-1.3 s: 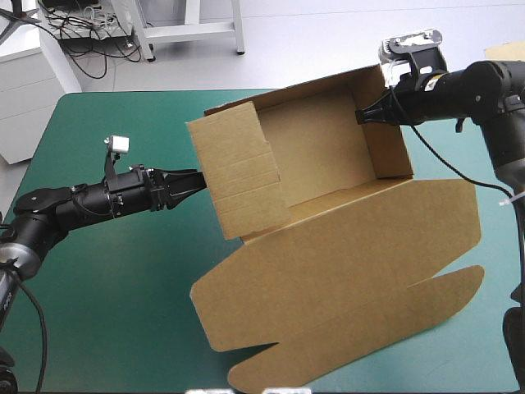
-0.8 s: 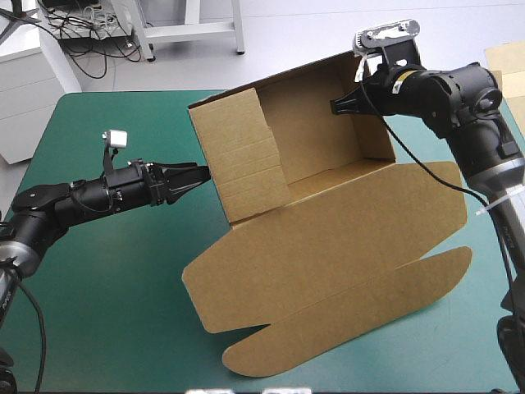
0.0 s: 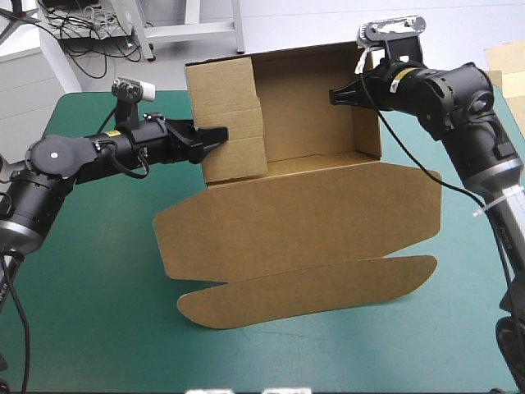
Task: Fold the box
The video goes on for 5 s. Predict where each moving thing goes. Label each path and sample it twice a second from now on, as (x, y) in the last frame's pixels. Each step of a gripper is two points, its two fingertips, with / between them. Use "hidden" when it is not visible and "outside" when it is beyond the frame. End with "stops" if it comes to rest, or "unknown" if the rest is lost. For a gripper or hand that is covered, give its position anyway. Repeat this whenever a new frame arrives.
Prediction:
brown cardboard box: (295, 193) (296, 195) (295, 208) (290, 252) (287, 274) (286, 276) stops
left gripper: (227, 134)/(215, 129) (214, 121)/(204, 118) (205, 124)/(196, 120) (207, 171)/(199, 169) (214, 201)/(198, 196) (220, 208)/(192, 199) (226, 216)/(185, 201) (183, 201)/(150, 186) (139, 186)/(114, 171) (108, 220)/(89, 205) (101, 311)/(85, 296)
right gripper: (359, 91)/(368, 89) (358, 93)/(367, 91) (359, 103)/(368, 101) (347, 148)/(356, 146) (331, 175)/(349, 171) (316, 182)/(349, 176) (301, 190)/(349, 181) (310, 178)/(354, 170) (318, 166)/(360, 158) (322, 162)/(362, 155) (318, 177)/(356, 169)

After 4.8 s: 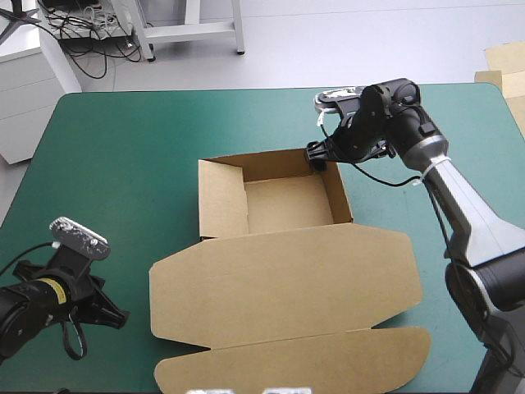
brown cardboard box: (285, 277) (285, 277) (299, 276) (346, 213) (423, 187) (438, 196) (440, 201) stops
left gripper: (103, 305)/(87, 291) (96, 321)/(81, 308) (92, 321)/(77, 309) (92, 321)/(77, 309) (89, 319)/(75, 307) (89, 319)/(74, 307) (89, 319)/(74, 306) (91, 315)/(76, 303) (97, 310)/(83, 297) (109, 317)/(94, 305) (118, 322)/(103, 309)
right gripper: (319, 170)/(359, 162) (317, 192)/(349, 183) (332, 182)/(339, 179) (399, 127)/(408, 125) (507, 132)/(515, 133) (518, 131)/(523, 138) (512, 117)/(523, 131) (490, 123)/(504, 130) (432, 168)/(450, 159) (412, 242)/(430, 226) (419, 320)/(435, 304)

